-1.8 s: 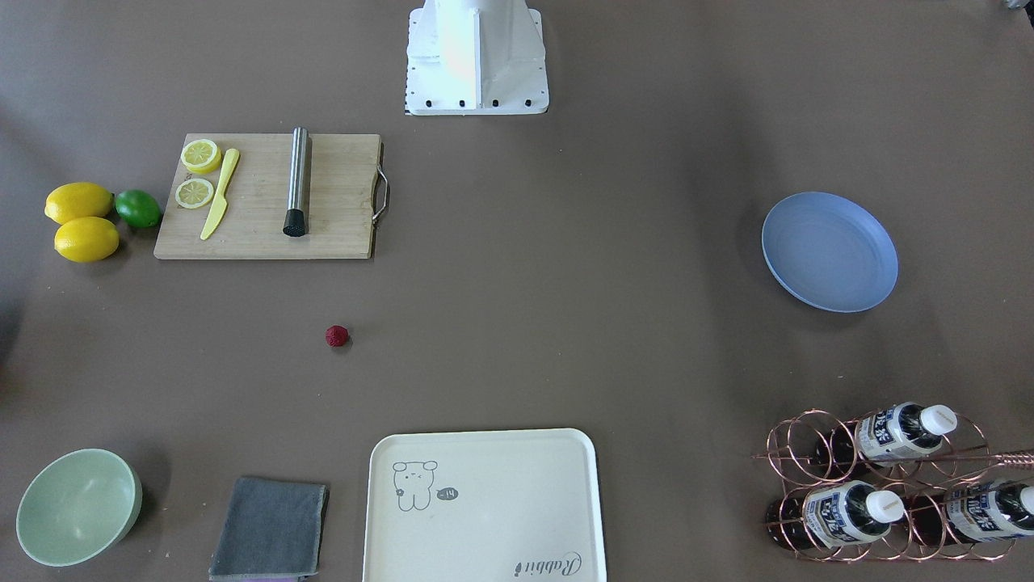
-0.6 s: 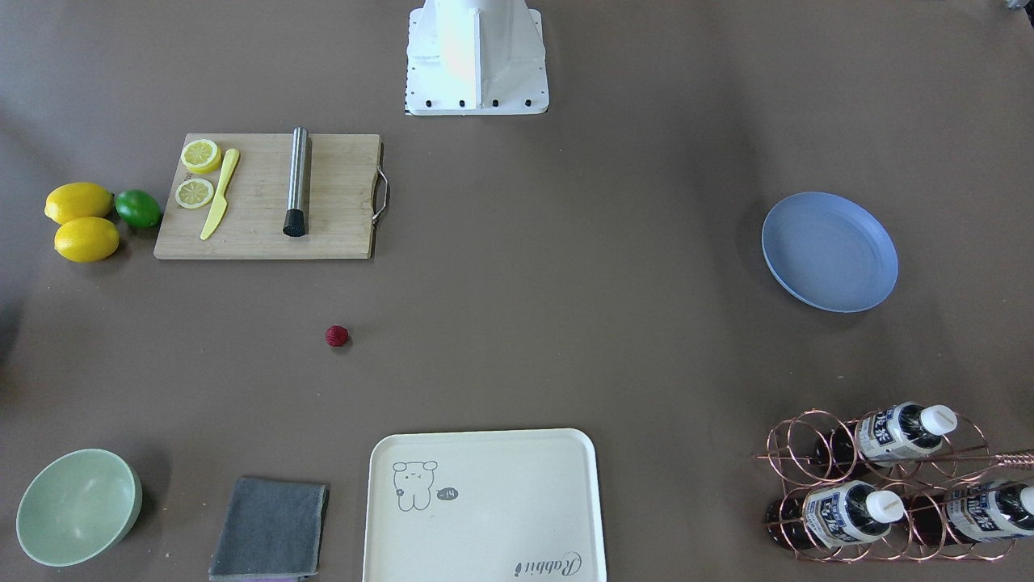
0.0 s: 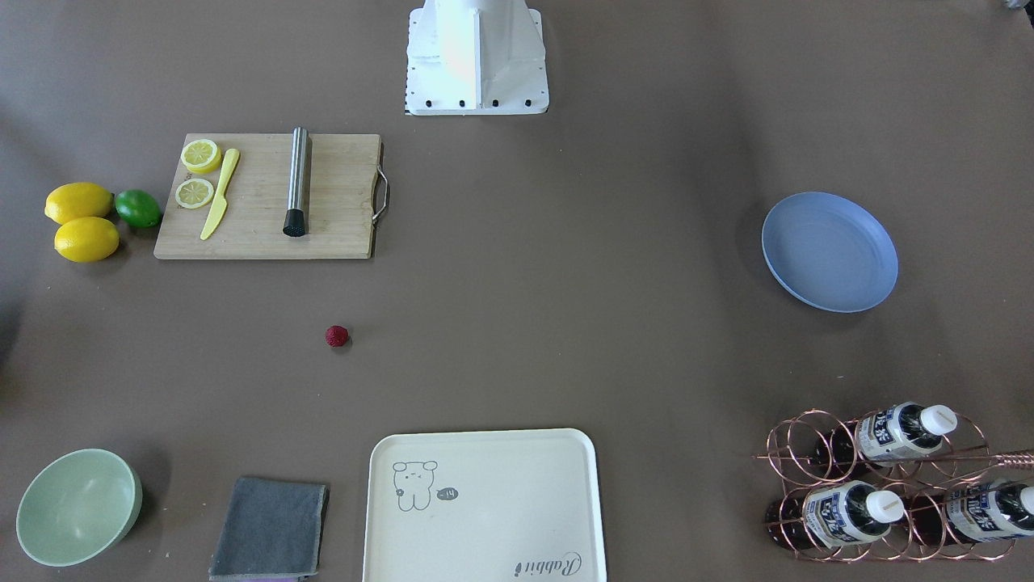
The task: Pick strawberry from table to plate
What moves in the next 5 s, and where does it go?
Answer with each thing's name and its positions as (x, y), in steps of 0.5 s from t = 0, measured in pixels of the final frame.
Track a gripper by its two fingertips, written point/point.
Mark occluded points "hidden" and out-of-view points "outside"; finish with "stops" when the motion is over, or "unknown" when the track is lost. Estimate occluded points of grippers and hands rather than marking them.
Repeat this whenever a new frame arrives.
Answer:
robot's left gripper: outside outside outside outside outside outside/(1011, 188) (996, 225)/(948, 220) (945, 252)/(901, 246) (916, 264)/(874, 259) (901, 267)/(867, 263) (885, 267)/(874, 266)

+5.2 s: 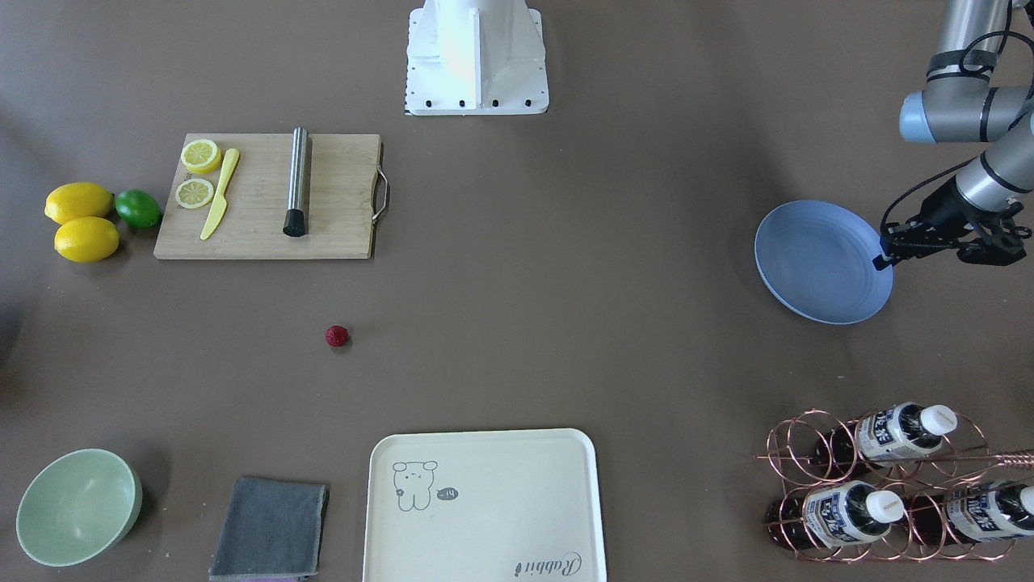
blue plate: (824, 262) (758, 265) (693, 268) (620, 264) (550, 249) (497, 233) (491, 231) stops
red strawberry: (336, 336) (336, 336) (336, 336) (336, 336) (336, 336) (336, 336) (336, 336) (346, 331) (380, 316) (413, 301) (452, 273)
robot's left gripper: (879, 266)/(875, 266) (843, 256)/(841, 256) (761, 255)/(760, 255) (684, 252)/(682, 253) (606, 232)/(604, 232) (559, 220)/(556, 220) (550, 218)/(548, 218) (550, 217)/(548, 217) (562, 215)/(538, 216) (606, 228)/(563, 231) (672, 251)/(626, 253)
robot's right gripper: outside outside (34, 273)/outside (176, 292)/(113, 306) (281, 295)/(221, 307) (337, 313)/(277, 322) (355, 324)/(299, 333) (359, 333)/(316, 341) (363, 337)/(343, 340) (415, 313)/(394, 314) (488, 259)/(468, 260)

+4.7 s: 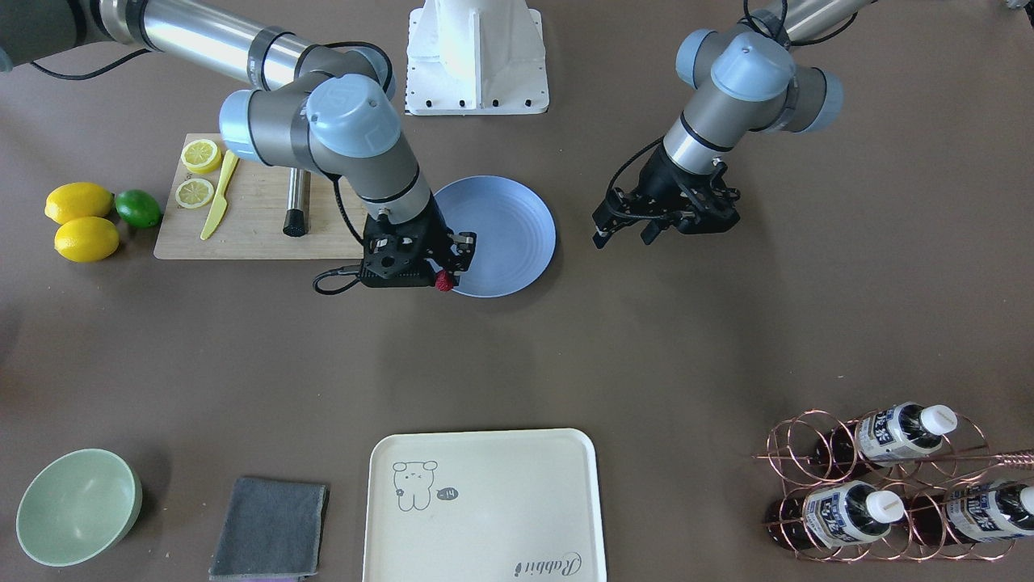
red strawberry: (444, 281) (460, 265) (475, 249) (483, 241) stops
robot's left gripper: (642, 242)/(597, 245) (686, 254)/(641, 256) (691, 255)/(646, 257) (692, 253)/(646, 255) (734, 247)/(687, 249) (855, 228)/(807, 223) (970, 212)/(922, 200) (1009, 209)/(959, 199) outside/(1032, 197) outside outside
robot's right gripper: (457, 283)/(437, 283) (499, 247)/(480, 248) (498, 241)/(479, 242) (503, 241)/(470, 242) (444, 231)/(384, 232) (232, 266)/(162, 275) outside outside outside stops

